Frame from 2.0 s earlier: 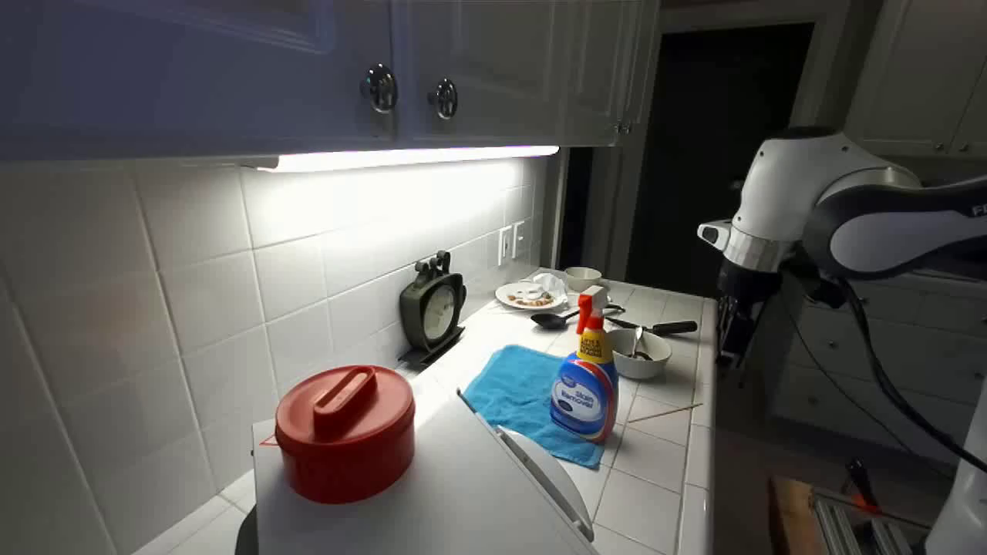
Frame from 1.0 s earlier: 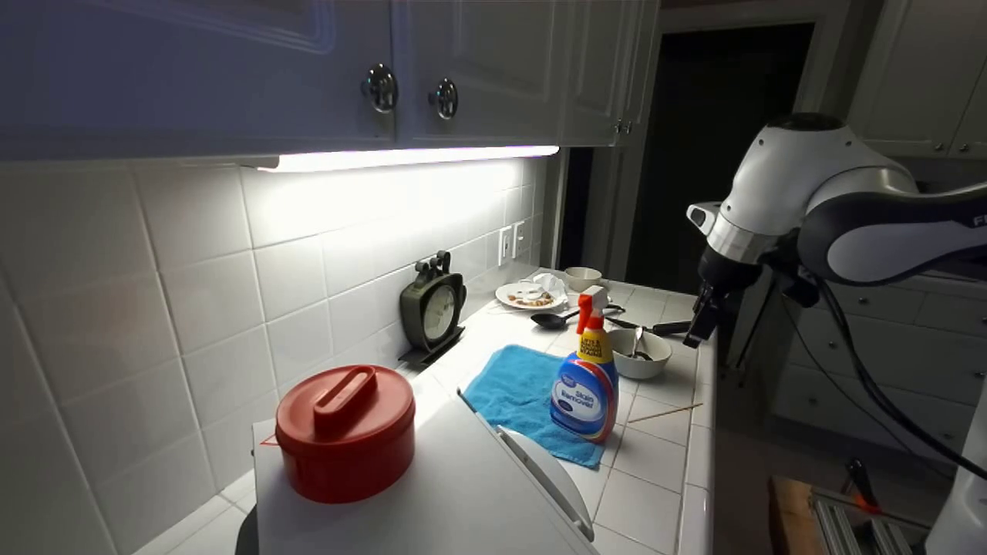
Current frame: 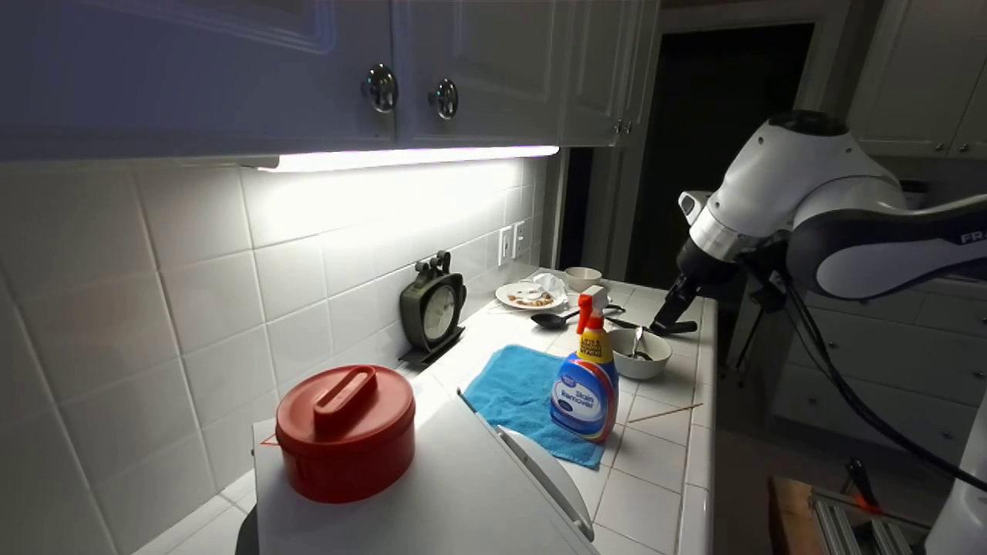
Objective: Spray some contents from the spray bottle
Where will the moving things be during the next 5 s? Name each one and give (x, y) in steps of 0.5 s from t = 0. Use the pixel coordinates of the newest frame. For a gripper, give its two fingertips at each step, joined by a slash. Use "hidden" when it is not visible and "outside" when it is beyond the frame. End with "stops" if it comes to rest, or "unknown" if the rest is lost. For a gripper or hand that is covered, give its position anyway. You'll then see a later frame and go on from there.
gripper: (674, 299)/(655, 328) (659, 300)/(635, 325) (642, 307)/(615, 333) (631, 310)/(605, 336) (623, 311)/(596, 337) (621, 312)/(593, 338) (620, 315)/(590, 342) (615, 316)/(584, 342) (611, 317)/(578, 343) stops

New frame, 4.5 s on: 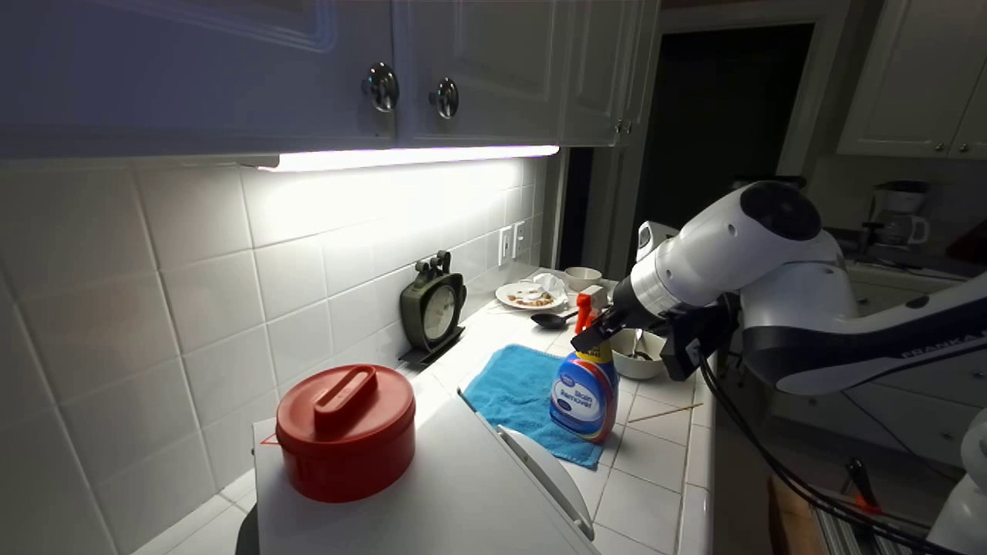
gripper: (609, 319)/(575, 345) (609, 321)/(574, 346) (605, 321)/(571, 346) (603, 320)/(568, 344) (601, 316)/(566, 340) (603, 311)/(568, 335) (609, 302)/(573, 326) (611, 299)/(574, 323) (609, 300)/(573, 323) (601, 297)/(566, 317) (597, 302)/(565, 323)

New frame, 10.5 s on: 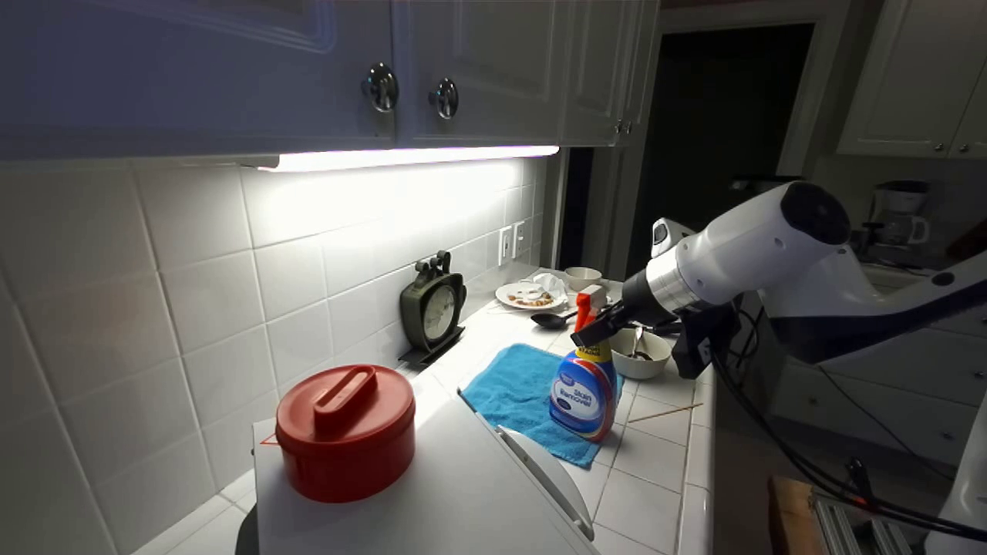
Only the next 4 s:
gripper: (606, 316)/(575, 340) (607, 316)/(575, 339) (605, 313)/(573, 335) (604, 311)/(572, 333) (599, 313)/(576, 329) (604, 310)/(575, 331) (606, 309)/(574, 332) (602, 328)/(573, 352) (639, 343)/(615, 374)

